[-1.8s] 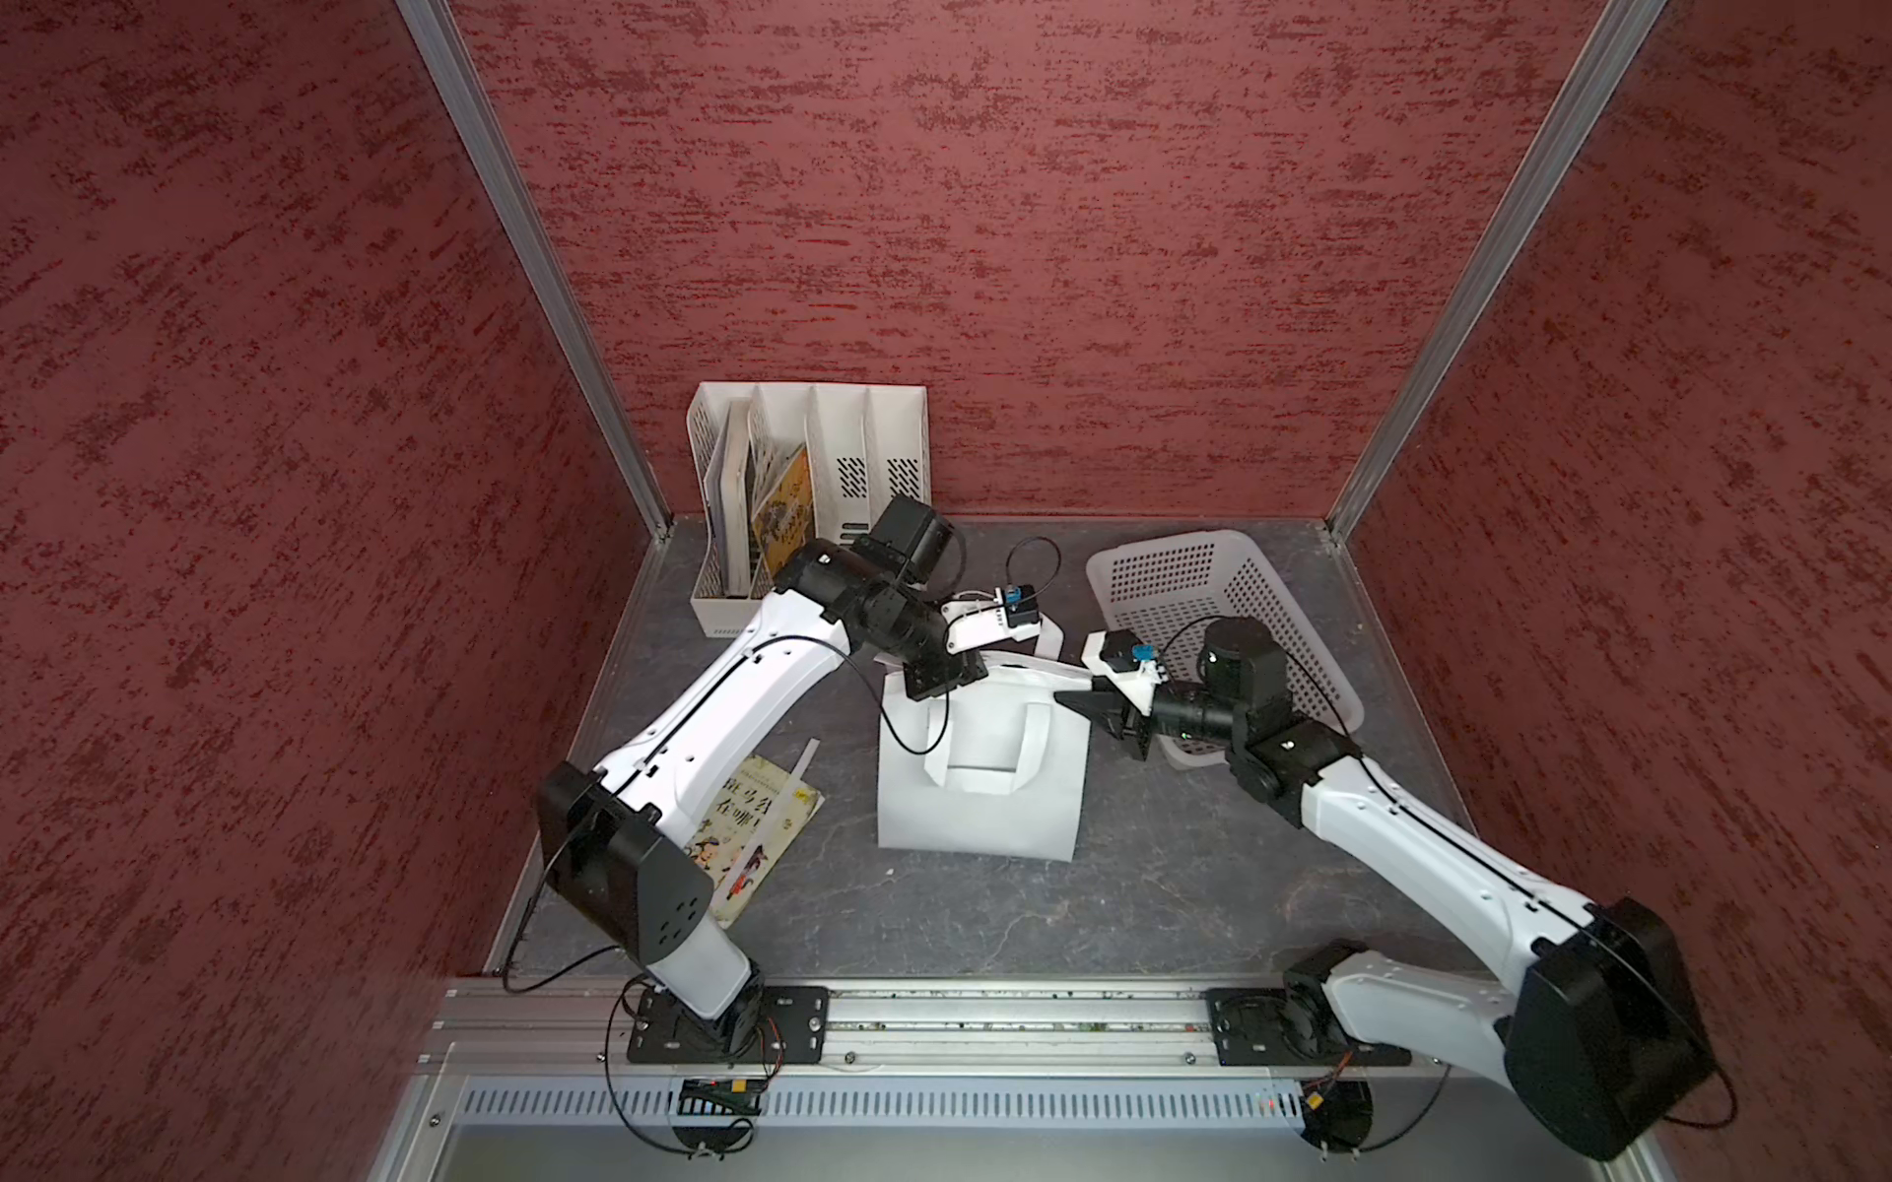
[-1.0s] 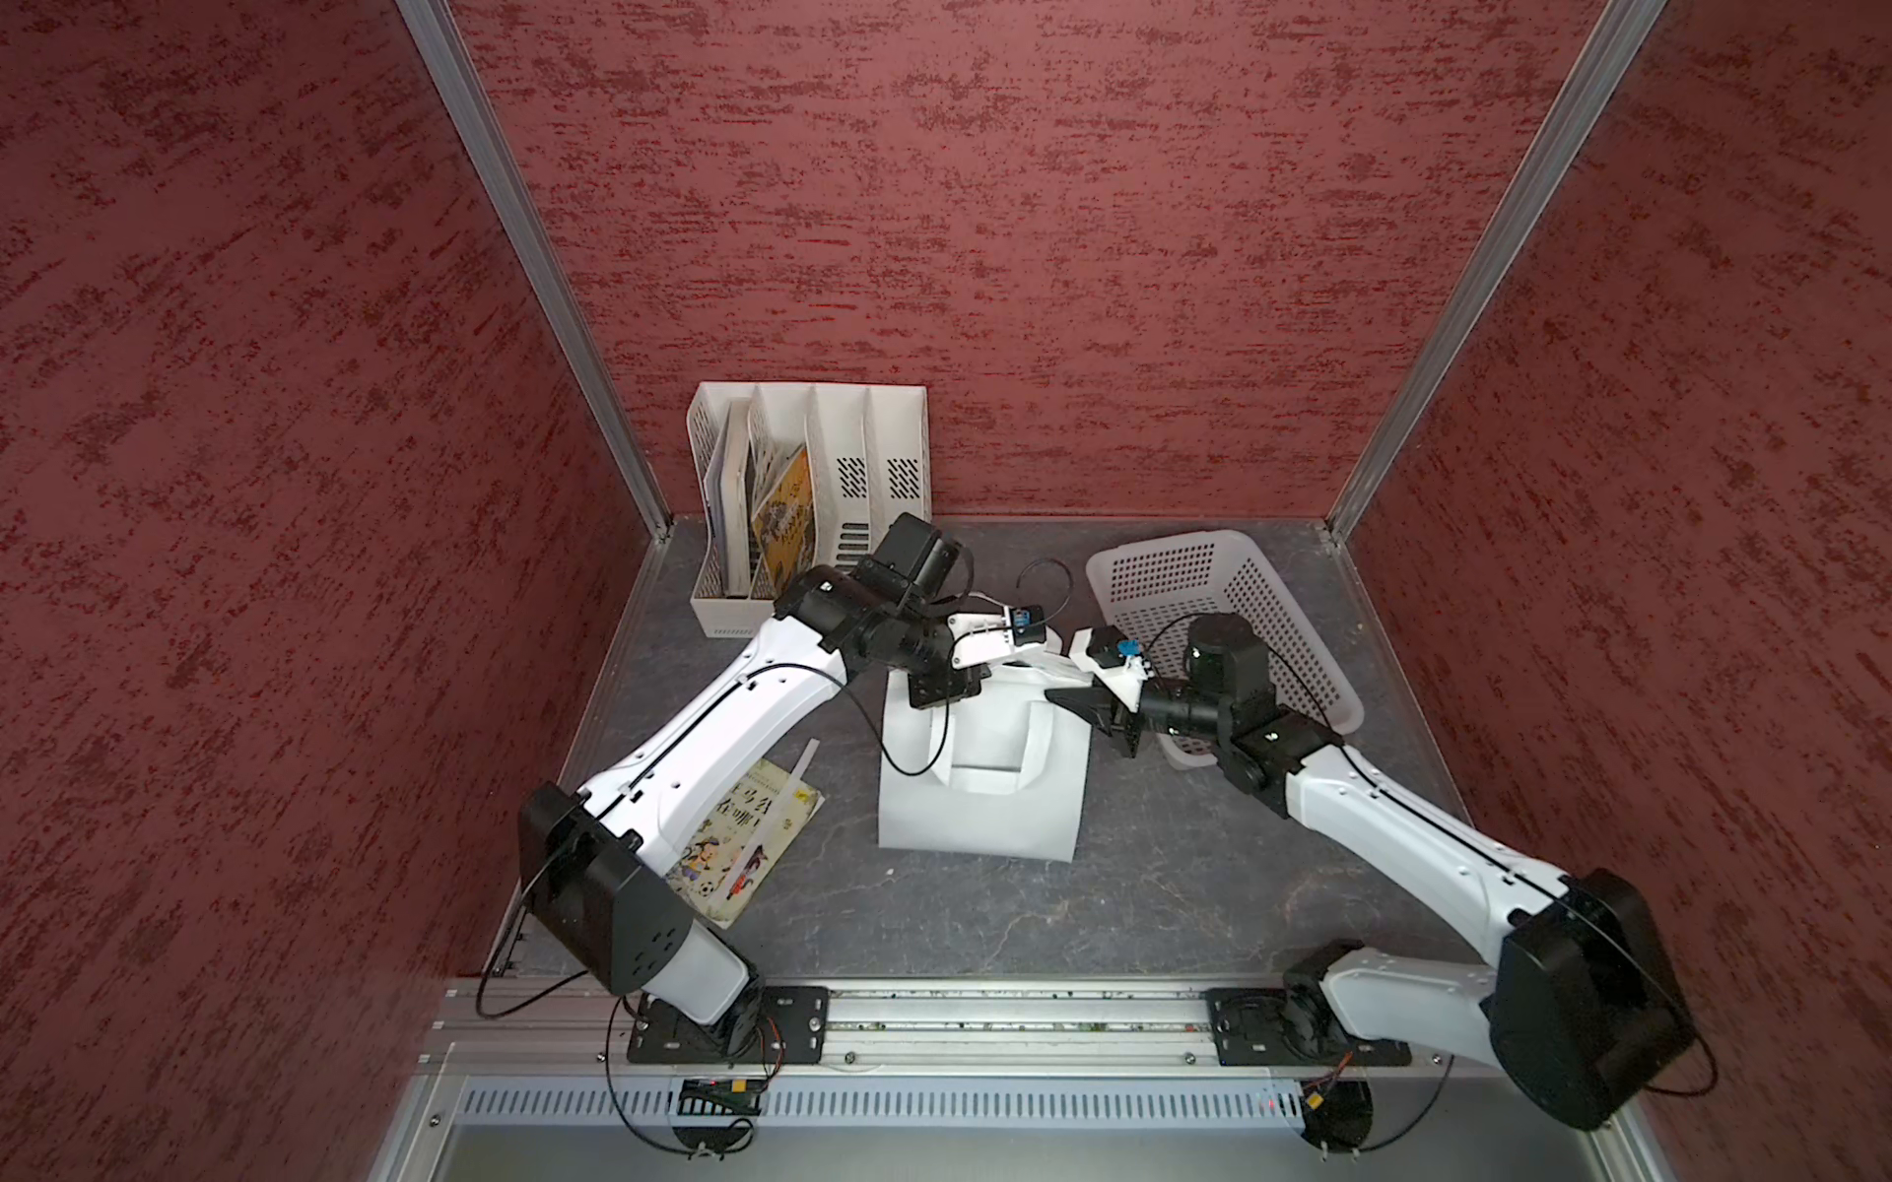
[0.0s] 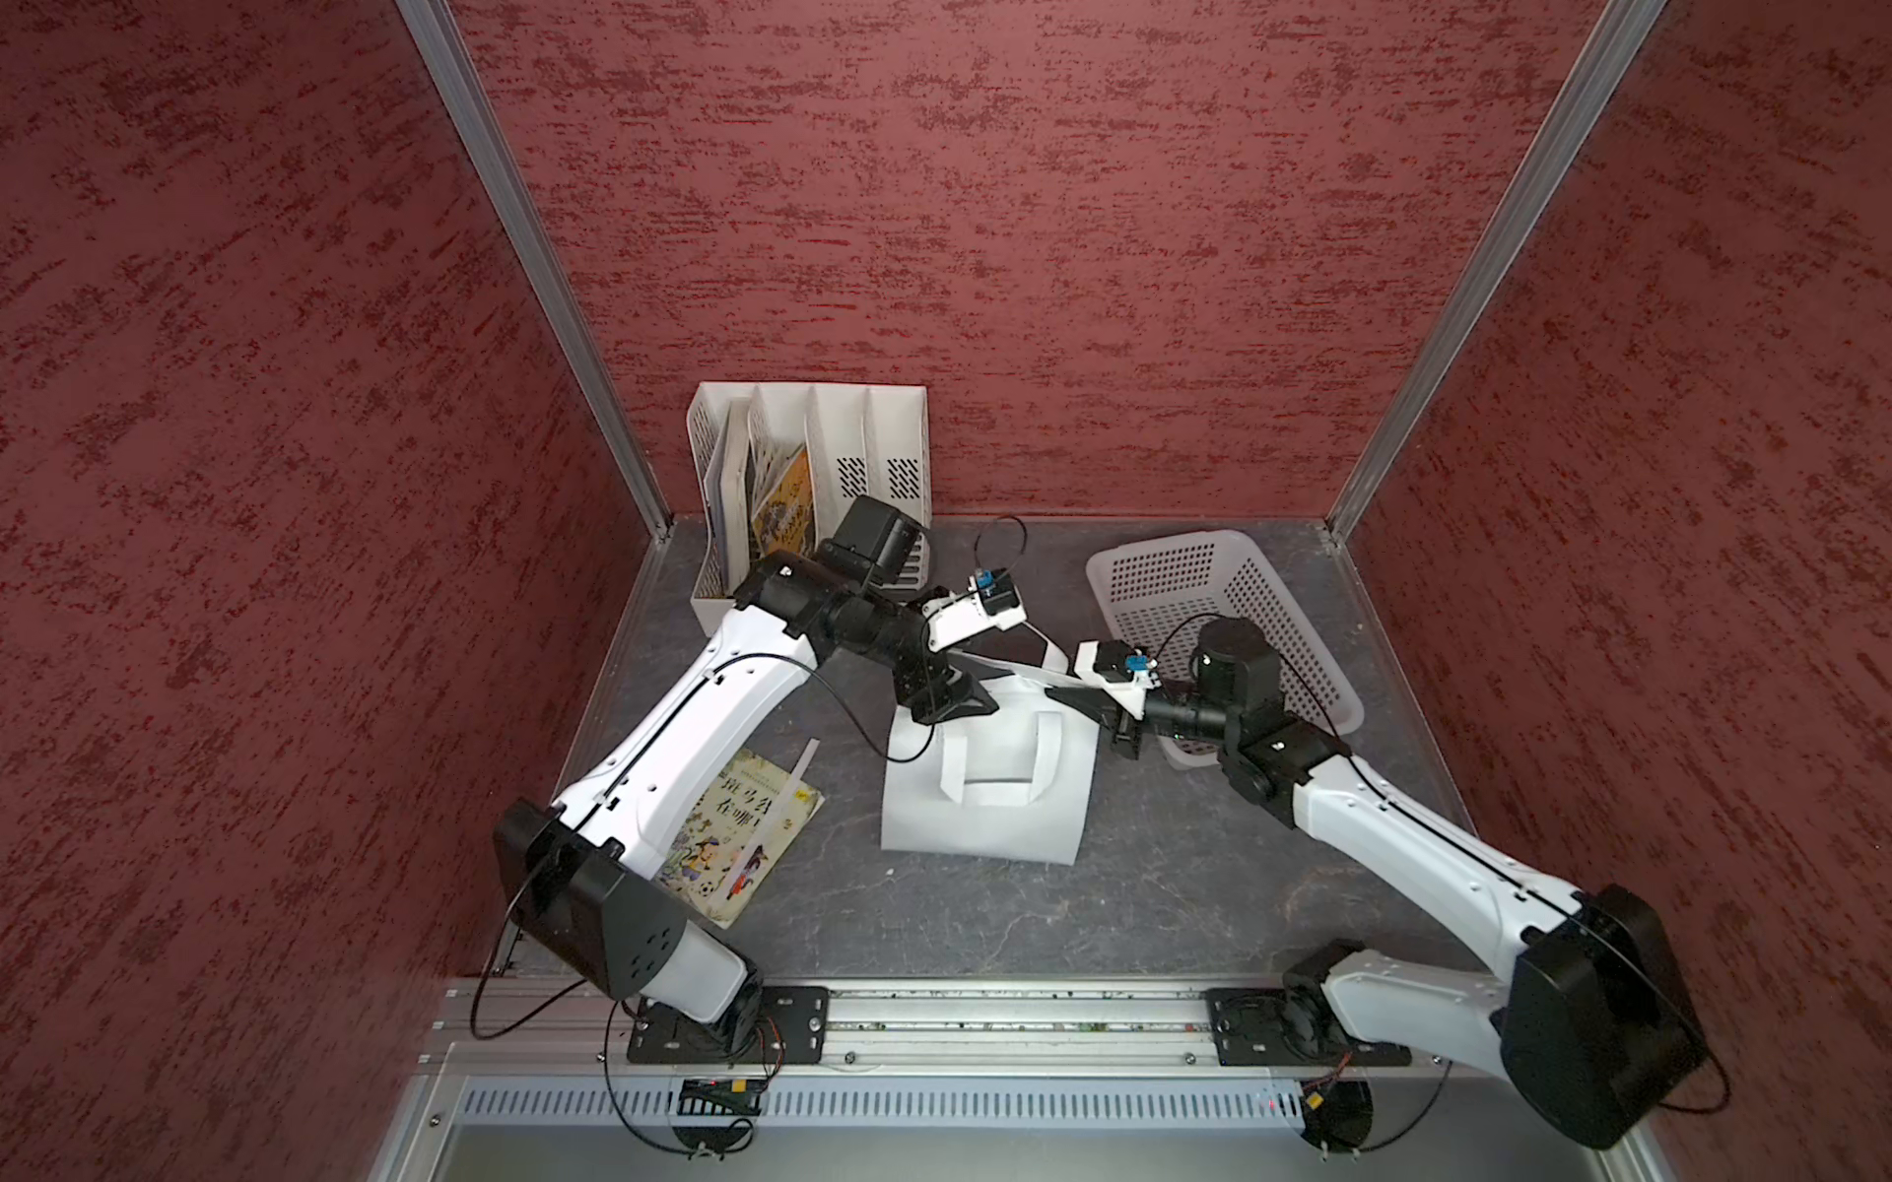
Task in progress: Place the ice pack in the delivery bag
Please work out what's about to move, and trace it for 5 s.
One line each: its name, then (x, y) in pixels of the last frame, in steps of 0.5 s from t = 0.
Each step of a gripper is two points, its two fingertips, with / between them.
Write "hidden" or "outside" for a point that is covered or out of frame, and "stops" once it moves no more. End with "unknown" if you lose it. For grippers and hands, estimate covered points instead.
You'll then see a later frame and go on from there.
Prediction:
robot's left gripper: (979, 646)/(993, 708) (930, 589)/(966, 650) (869, 656)/(907, 715) (900, 628)/(927, 684) (925, 666)/(925, 668) stops
robot's right gripper: (1047, 689)/(1048, 687) (1046, 690)/(1046, 687) (1045, 689)/(1045, 686) (1044, 690)/(1045, 688) (1045, 691)/(1045, 689) (1039, 723)/(1049, 667) (1044, 663)/(1063, 602) (1003, 655)/(1021, 637) (986, 673)/(1005, 645) stops

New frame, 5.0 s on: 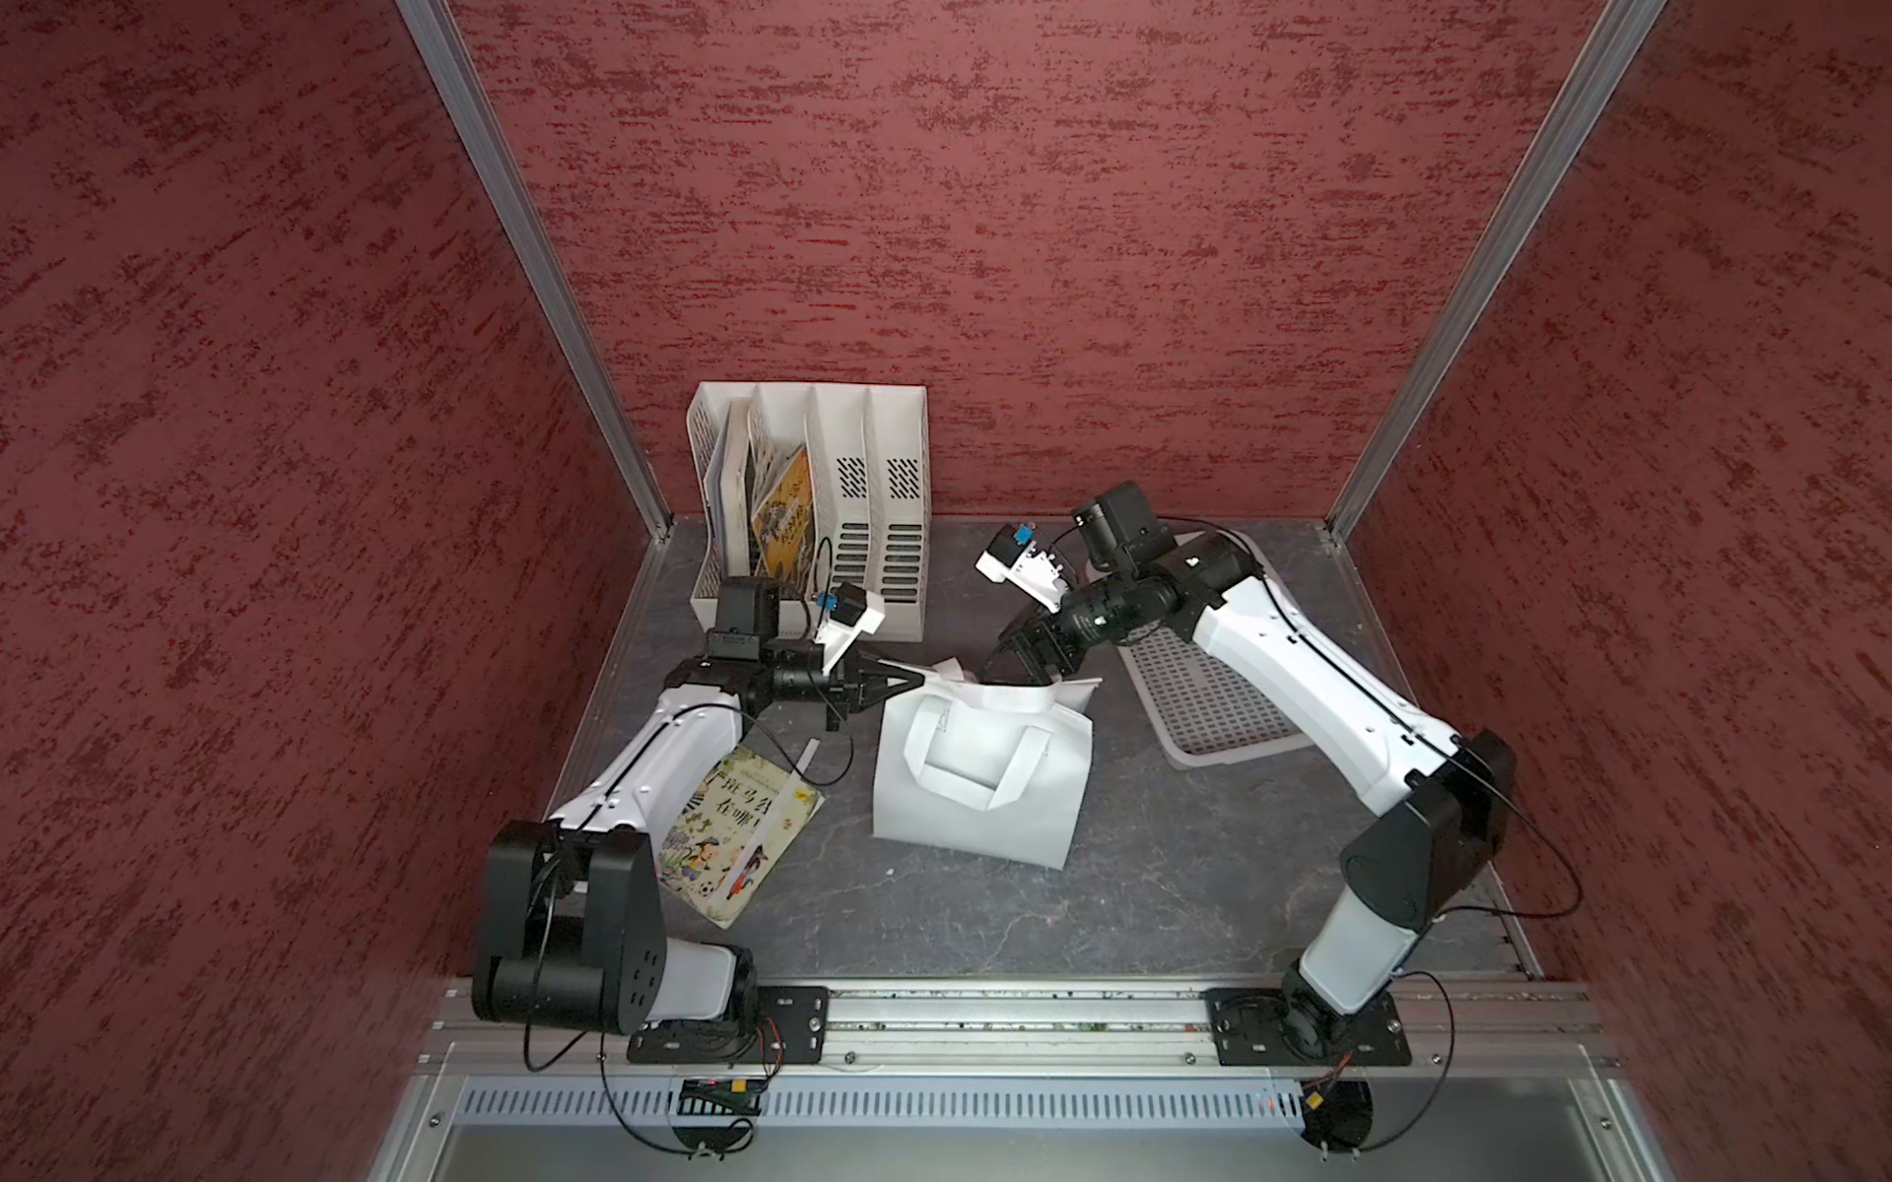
robot's right gripper: (978, 677)/(1002, 643) (966, 682)/(990, 648) (954, 697)/(980, 652) (955, 723)/(979, 673) (951, 719)/(974, 675) (961, 663)/(987, 633) (979, 653)/(1003, 629) (975, 628)/(1009, 609) (976, 629)/(1002, 607) (971, 673)/(987, 652) (955, 710)/(973, 686)

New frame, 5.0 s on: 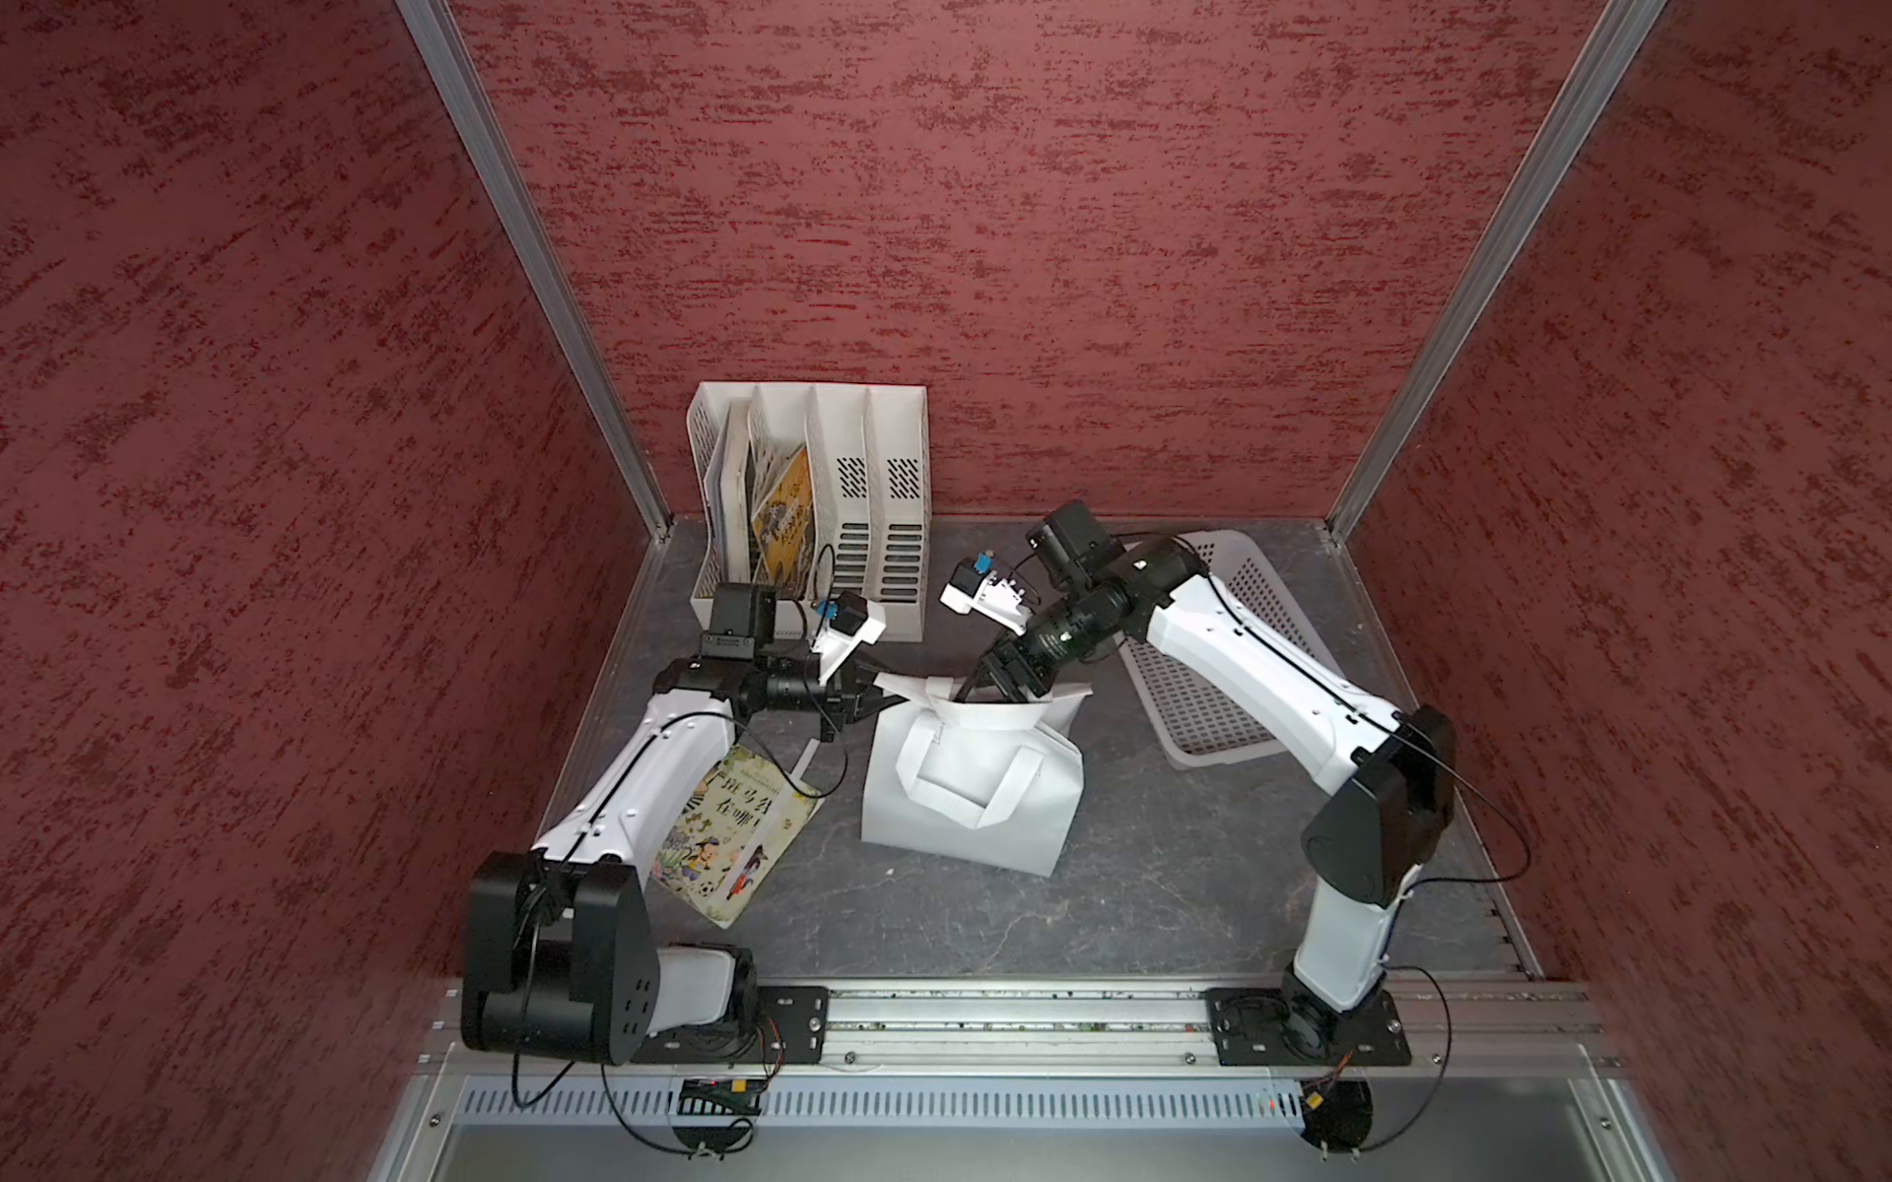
robot's left gripper: (918, 688)/(919, 689) (916, 692)/(916, 694) (914, 695)/(915, 697) (911, 698)/(913, 707) (861, 673)/(883, 733) (903, 672)/(914, 711) (921, 688)/(921, 689) stops
robot's right gripper: (956, 709)/(974, 684) (949, 715)/(973, 684) (945, 713)/(961, 691) (948, 705)/(949, 703) (958, 706)/(958, 704) (961, 712)/(961, 709) (964, 700)/(970, 674) (1081, 737)/(1112, 669) (1032, 749)/(1043, 730) (1044, 714)/(1045, 713) (1047, 732)/(1084, 665)

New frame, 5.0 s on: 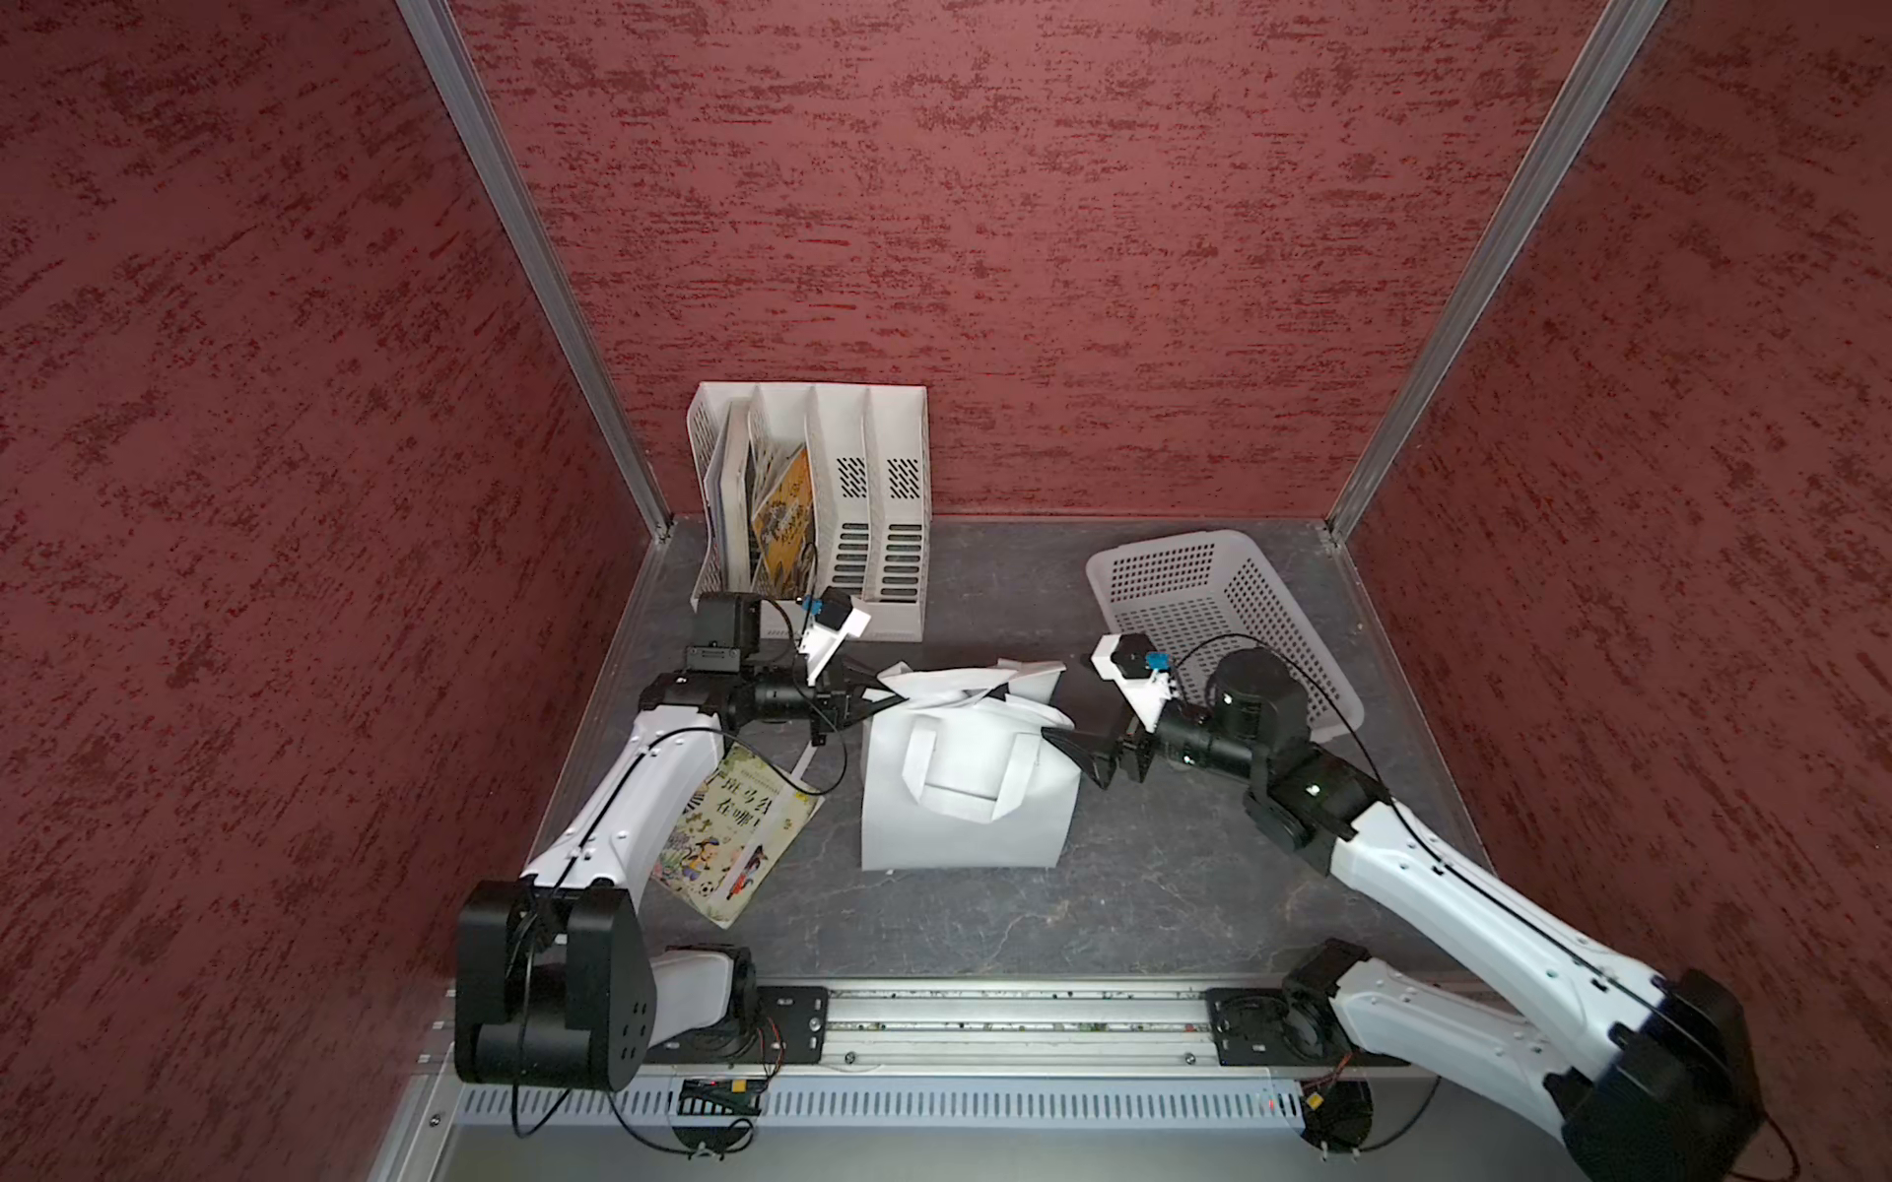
robot's right gripper: (1043, 730)/(1080, 663) (1012, 697)/(1031, 642) (1029, 681)/(1029, 679) (1022, 697)/(1023, 695) (1069, 731)/(1110, 651) (1021, 727)/(1041, 667) (1010, 698)/(1010, 696) (979, 698)/(992, 630) (957, 701)/(957, 700) (989, 738)/(1002, 677) (1001, 706)/(1012, 676)

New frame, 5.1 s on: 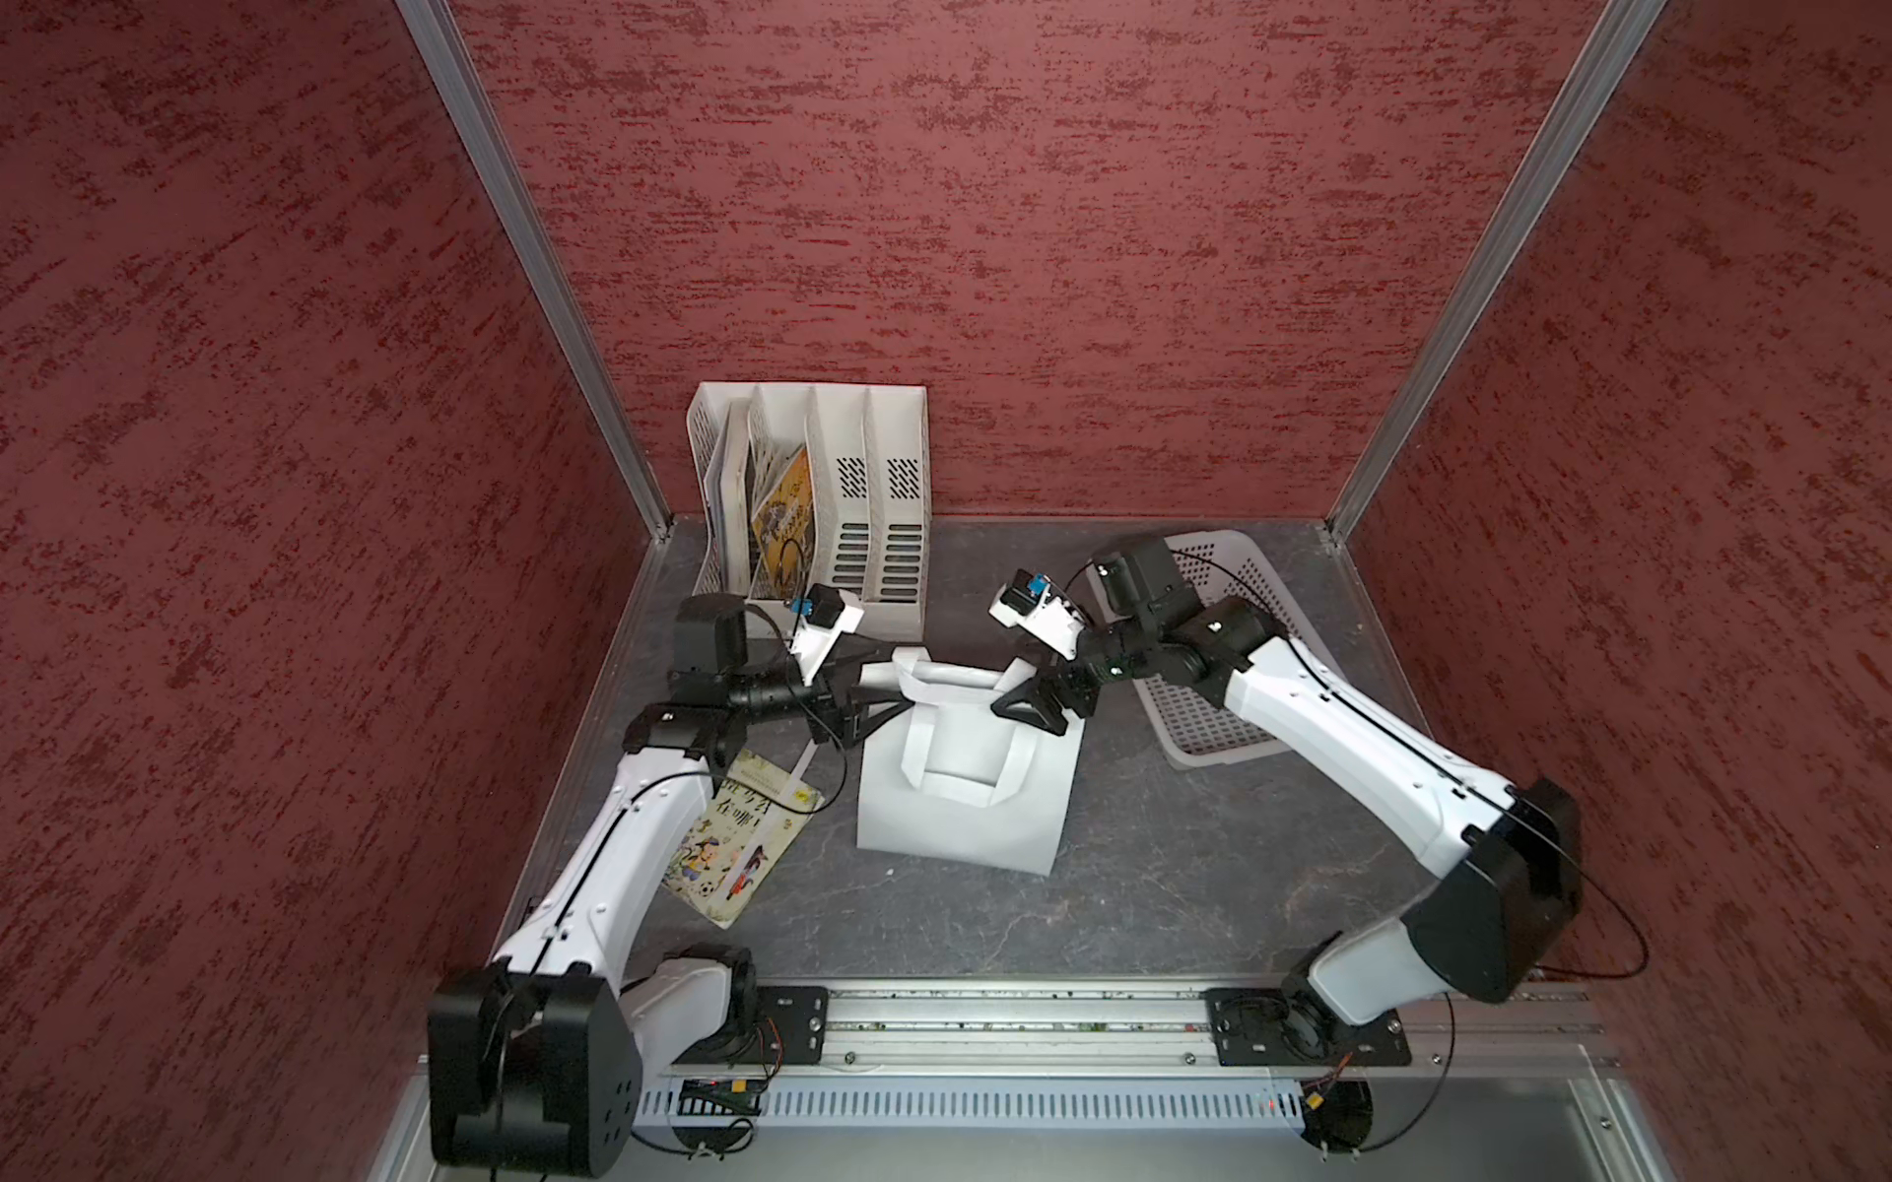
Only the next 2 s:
robot's left gripper: (889, 649)/(913, 698) (736, 667)/(816, 687) (722, 698)/(795, 688) (743, 667)/(811, 663) (739, 661)/(808, 657)
robot's right gripper: (995, 709)/(1017, 651) (1197, 607)/(1277, 610) (1199, 670)/(1270, 674) (1209, 656)/(1279, 661) (1216, 673)/(1288, 678)

